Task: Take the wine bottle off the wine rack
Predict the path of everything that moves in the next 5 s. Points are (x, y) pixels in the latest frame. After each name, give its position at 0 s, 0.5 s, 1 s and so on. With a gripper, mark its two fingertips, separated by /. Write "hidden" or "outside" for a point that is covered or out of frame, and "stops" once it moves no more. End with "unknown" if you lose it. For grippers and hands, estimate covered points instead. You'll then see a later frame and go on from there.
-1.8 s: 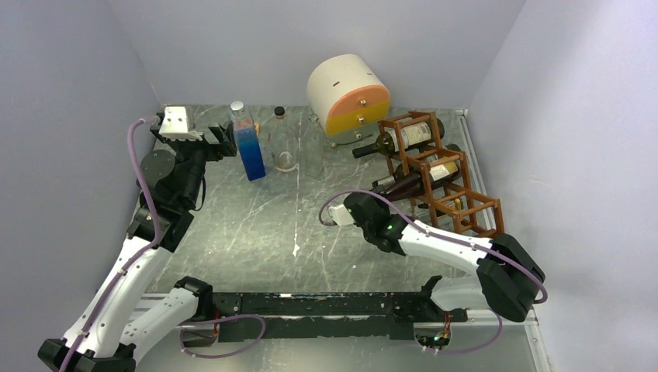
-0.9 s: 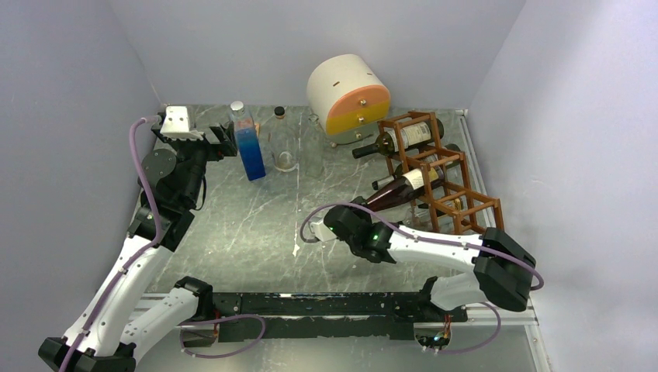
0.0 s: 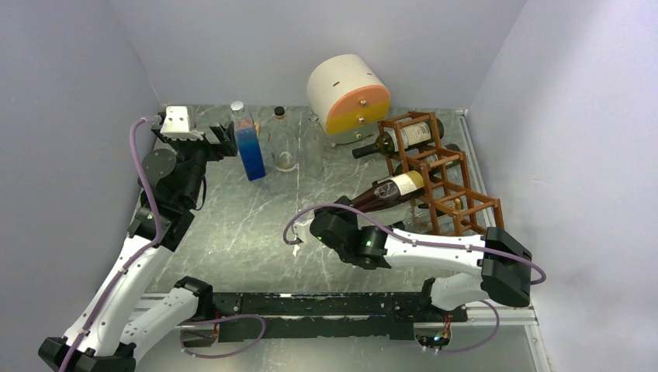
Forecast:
brown wine bottle with gold foil: (387, 193) (373, 199) hidden (344, 194) (321, 185) (294, 170) (282, 164) (278, 166) (279, 166) stops
robot's right gripper: (343, 207)/(342, 197) (331, 202)/(332, 192) (320, 193)/(324, 182) (330, 173)/(337, 163) (313, 161)/(320, 154) (277, 143)/(284, 135) (265, 141)/(272, 133) (260, 142)/(267, 134) (263, 141)/(270, 134) stops

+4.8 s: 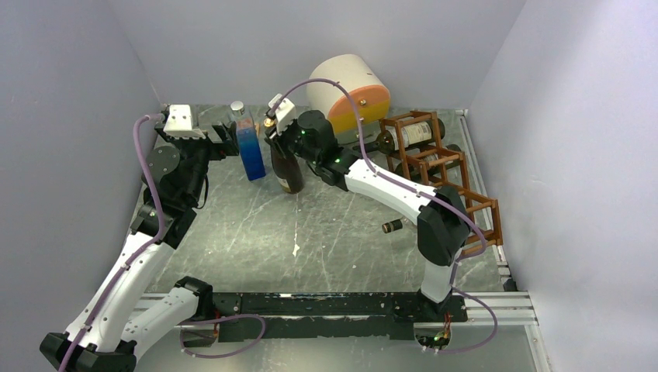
robot's right gripper: (265, 138)/(272, 131) (266, 137)/(273, 131) (267, 140)/(274, 133) (257, 132)/(277, 113) (284, 137)/(312, 111) (360, 187)/(388, 162) (372, 183)/(396, 160) (372, 160)/(383, 136) (375, 151)/(379, 129) (374, 147)/(376, 132) (369, 148)/(370, 137)

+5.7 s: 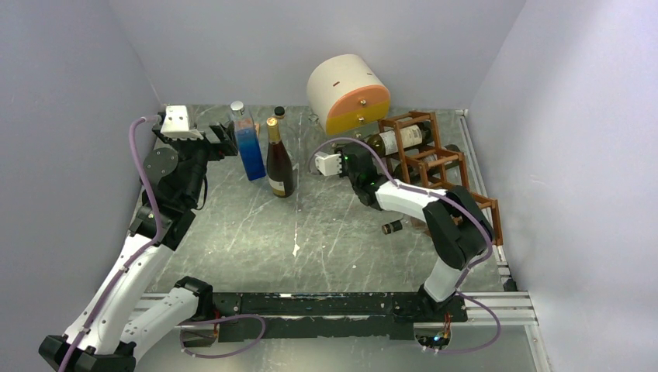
dark green wine bottle with white label: (394, 141) (384, 148) (375, 156) (362, 166) (343, 177) (320, 186) (291, 197) (274, 204) (276, 201) stops
robot's right gripper: (359, 150)/(359, 142) (348, 157)/(348, 149) (341, 168)/(340, 161) (330, 180)/(328, 173) (311, 197)/(310, 190) (299, 196)/(304, 186) (276, 191)/(282, 183) (258, 188)/(264, 180) (261, 184)/(267, 176) stops

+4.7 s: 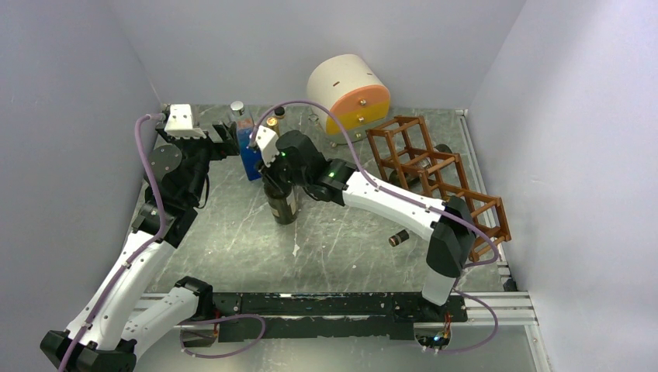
clear square bottle with black and gold cap: (433, 219) (433, 219) (433, 219) (433, 219) (433, 219) (433, 219) (433, 219) (433, 219) (433, 219) (429, 220) (418, 223)
robot's left gripper: (199, 123)/(234, 122) (199, 123)/(234, 122) (199, 123)/(234, 122) (191, 122)/(227, 121) stops
robot's right gripper: (263, 179)/(269, 172) (260, 181)/(265, 173) (256, 184)/(269, 164) (280, 181)/(300, 148) (358, 220)/(372, 184) (401, 257)/(397, 225) (405, 250)/(397, 223) (409, 243)/(402, 223) (404, 235)/(399, 224) (401, 237)/(398, 229) (392, 240)/(388, 232)

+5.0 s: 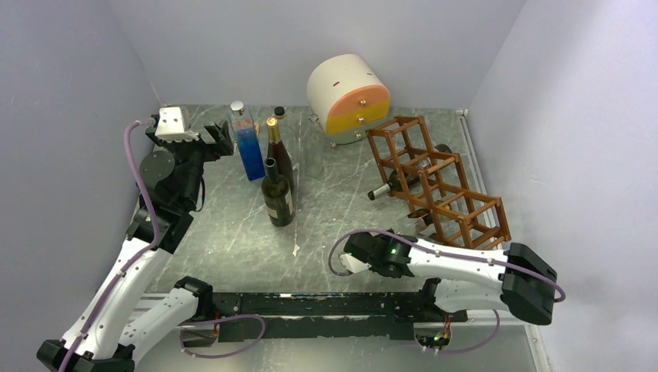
clear square bottle with black and gold cap: (418, 223) (387, 227) (354, 230) hidden (328, 182) (322, 178) (316, 174) (313, 171) stops
robot's right gripper: (392, 240)/(388, 232) (371, 247)/(367, 238) (331, 250)/(328, 241) (319, 214)/(323, 204) (320, 166)/(326, 158) (306, 162)/(312, 155) (304, 159)/(310, 152) (302, 158)/(308, 151) (296, 152)/(311, 136) (323, 156)/(346, 125) (367, 217)/(374, 186)

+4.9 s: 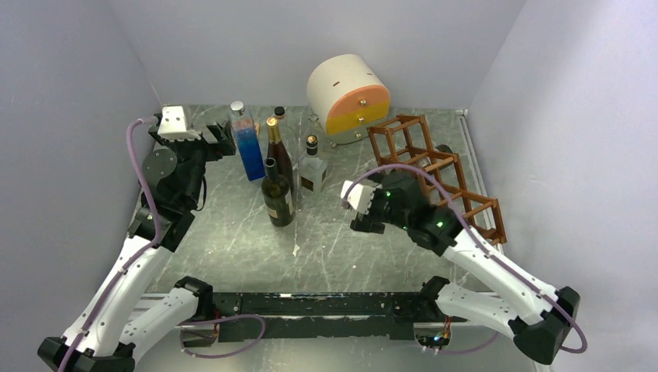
olive wine bottle with silver neck: (414, 170) (414, 170) (414, 170) (414, 170) (414, 170) (414, 170) (413, 170) (405, 175) (393, 183) (381, 191) (365, 201)
robot's right gripper: (364, 213)/(374, 181) (366, 209)/(364, 182) (376, 206)/(369, 183) (380, 197)/(374, 175) (381, 189)/(377, 169) (380, 184)/(377, 172) (380, 183)/(378, 176) (371, 188)/(369, 181) (359, 198)/(357, 192) (349, 210)/(346, 204) (330, 223)/(327, 217)

